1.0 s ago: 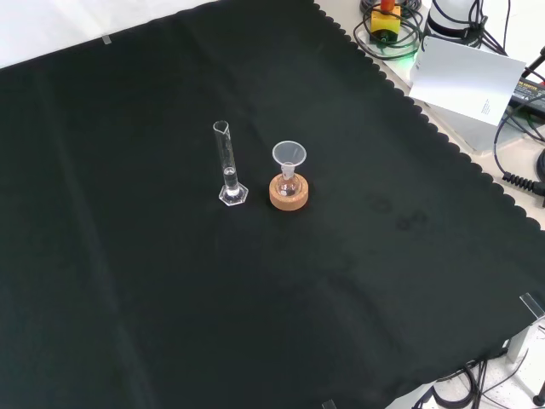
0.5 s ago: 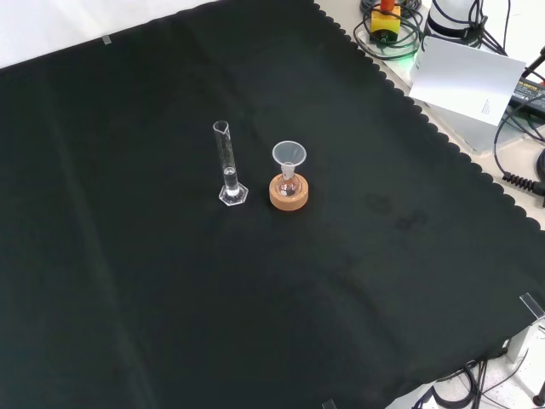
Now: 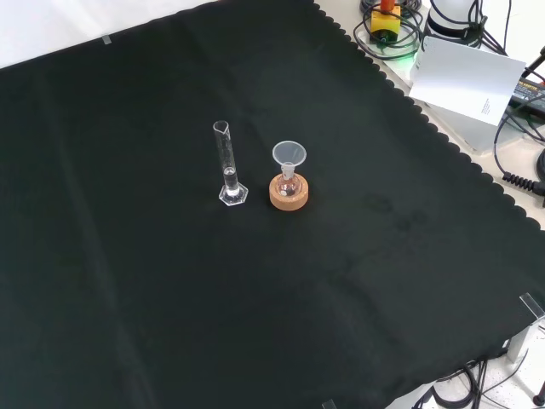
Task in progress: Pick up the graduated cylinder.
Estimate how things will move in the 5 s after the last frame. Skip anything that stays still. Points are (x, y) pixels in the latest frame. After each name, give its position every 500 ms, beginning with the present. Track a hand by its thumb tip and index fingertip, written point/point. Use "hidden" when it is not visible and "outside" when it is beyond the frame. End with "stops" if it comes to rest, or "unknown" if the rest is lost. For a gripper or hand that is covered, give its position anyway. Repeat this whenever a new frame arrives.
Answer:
white five-fingered robot hand: outside outside outside (233, 30)/(180, 20) (228, 67)/(174, 59) (234, 84)/(176, 75) (241, 101)/(179, 92) (246, 117)/(185, 111) (249, 132)/(189, 128) (248, 142)/(190, 141) (249, 149)/(191, 150)

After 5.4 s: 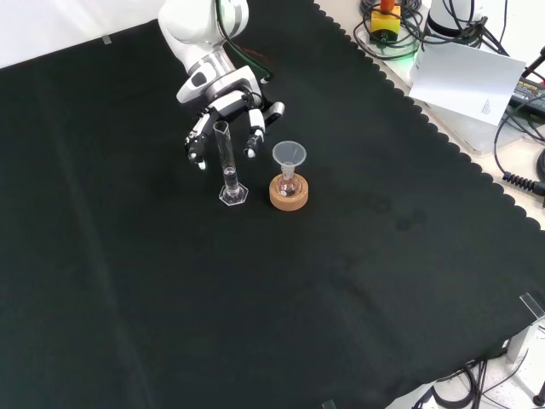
clear graduated cylinder: (227, 163) (227, 163) (227, 163) (227, 163) (227, 163) (227, 163) (227, 163) (227, 163) (226, 161) (224, 155) (225, 151)
white five-fingered robot hand: (250, 154)/(192, 157) (251, 160)/(195, 162) (251, 163)/(198, 165) (250, 166)/(199, 168) (250, 170)/(200, 172) (247, 172)/(203, 175) (246, 171)/(205, 175) (245, 170)/(206, 173) (238, 166)/(211, 167) (234, 160)/(213, 161) (235, 159)/(214, 158)

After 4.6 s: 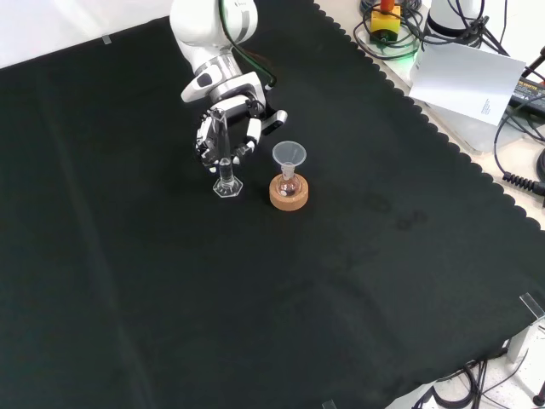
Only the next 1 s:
clear graduated cylinder: (223, 153) (226, 151) (221, 135)
white five-fingered robot hand: (233, 159)/(214, 159) (236, 159)/(215, 158) (232, 145)/(211, 142)

